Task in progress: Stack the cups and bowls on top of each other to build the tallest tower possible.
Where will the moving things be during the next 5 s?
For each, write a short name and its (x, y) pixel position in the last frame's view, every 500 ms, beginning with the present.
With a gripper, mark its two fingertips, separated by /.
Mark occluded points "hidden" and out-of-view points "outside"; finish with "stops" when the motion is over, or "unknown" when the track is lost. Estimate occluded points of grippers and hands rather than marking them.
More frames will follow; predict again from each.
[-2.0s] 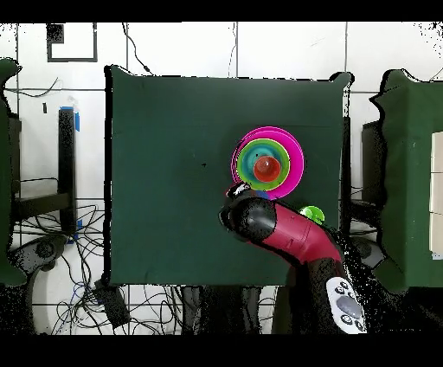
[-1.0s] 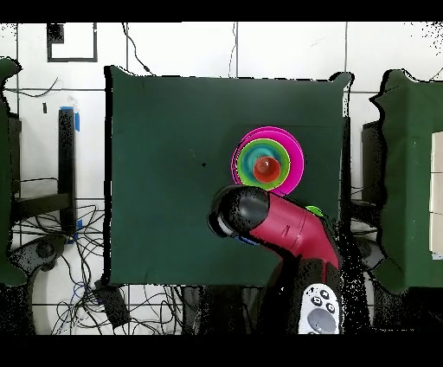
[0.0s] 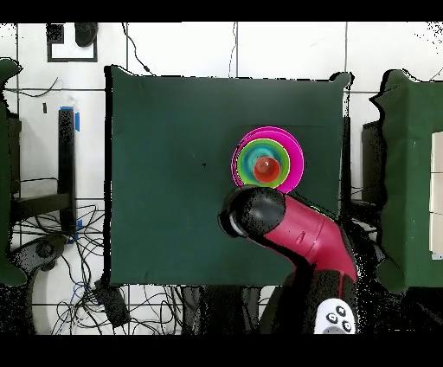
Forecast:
blue bowl: hidden (282, 202) (281, 188) (278, 186) (273, 172) (267, 173) (268, 175) (272, 174) (271, 174) (262, 169) (249, 165)
gripper: (255, 215)/(255, 215) (273, 196)/(273, 196) (273, 180)/(273, 180) (270, 173)/(270, 173) (262, 165)/(262, 165) (256, 166)/(256, 166) (259, 168)/(259, 168) (263, 167)/(263, 167) (262, 167)/(262, 167) (252, 162)/(252, 162) (241, 154)/(241, 154)

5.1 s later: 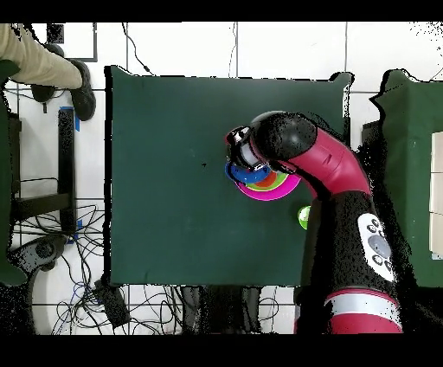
blue bowl: (248, 164) (246, 177) (243, 194) (241, 198) (247, 194) (253, 194) (260, 191) (266, 188) (269, 186) (271, 181) (270, 179)
gripper: (241, 154)/(241, 154) (240, 160)/(240, 160) (235, 180)/(235, 180) (232, 187)/(232, 187) (238, 183)/(238, 183) (244, 182)/(244, 182) (249, 182)/(249, 182) (255, 177)/(255, 177) (259, 175)/(259, 175) (260, 169)/(260, 169) (259, 167)/(259, 167)

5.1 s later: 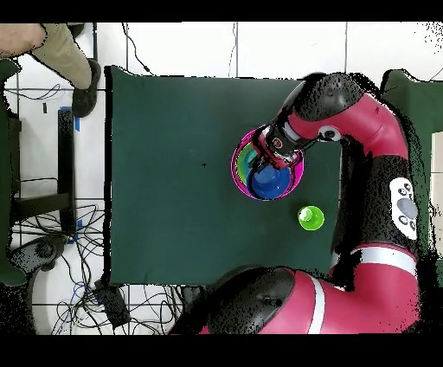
gripper: (259, 168)/(259, 168) (258, 167)/(258, 167) (260, 164)/(260, 164) (262, 162)/(262, 162) (258, 157)/(268, 169) (261, 155)/(271, 167) (266, 150)/(276, 163) (279, 146)/(290, 160) (310, 149)/(321, 164) (356, 157)/(366, 172) (376, 181)/(384, 195)

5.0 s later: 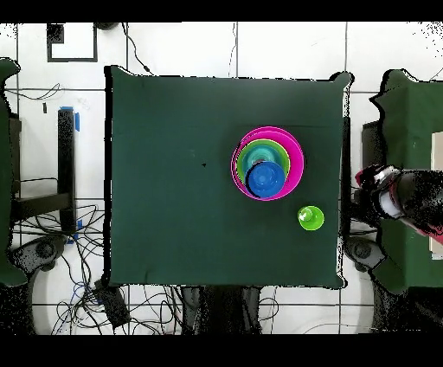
gripper: (376, 181)/(384, 195) (357, 198)/(365, 211) (338, 208)/(345, 222) (328, 211)/(335, 224) (321, 213)/(328, 226) (317, 218)/(324, 231) (310, 225)/(317, 237) (308, 232)/(316, 244) (314, 239)/(322, 251) (329, 239)/(336, 250) (336, 238)/(343, 249)

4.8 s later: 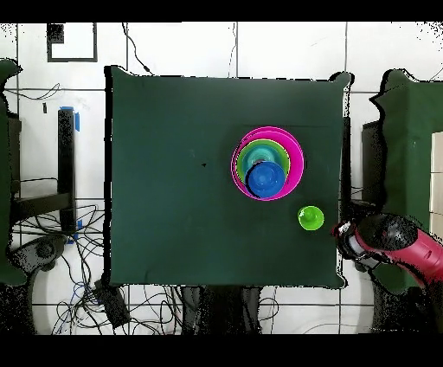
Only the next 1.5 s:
gripper: (336, 238)/(343, 250) (332, 235)/(339, 247) (324, 231)/(331, 242) (321, 233)/(328, 244)

